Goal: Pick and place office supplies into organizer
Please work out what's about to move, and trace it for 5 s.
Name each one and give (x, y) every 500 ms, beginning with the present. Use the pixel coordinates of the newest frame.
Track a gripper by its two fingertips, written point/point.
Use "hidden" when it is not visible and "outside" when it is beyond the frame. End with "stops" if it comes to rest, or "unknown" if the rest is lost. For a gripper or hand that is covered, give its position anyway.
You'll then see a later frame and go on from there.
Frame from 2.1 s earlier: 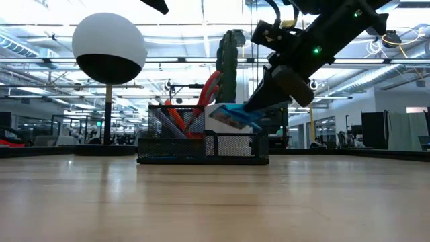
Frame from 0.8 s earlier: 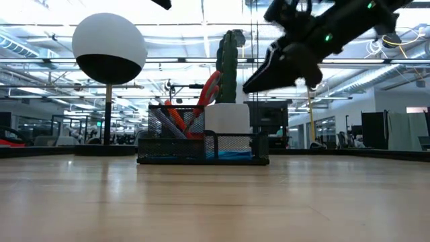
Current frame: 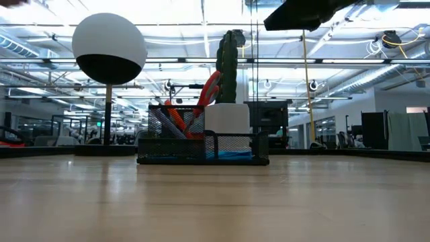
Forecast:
robot's left gripper: outside (191, 33)/(192, 33) (164, 19)/(163, 16) (145, 20)/(143, 15) (139, 28)/(137, 25) (137, 32)/(134, 28) (136, 35)/(134, 32) (125, 39)/(123, 36) (120, 45)/(118, 41) (121, 58)/(119, 56) (119, 85)/(117, 86)
robot's right gripper: (265, 20)/(266, 24) (271, 5)/(270, 12) outside outside outside/(325, 2) outside/(335, 2) (347, 2)/(344, 10) outside outside/(350, 4) (348, 18)/(343, 25) (346, 57)/(341, 58)

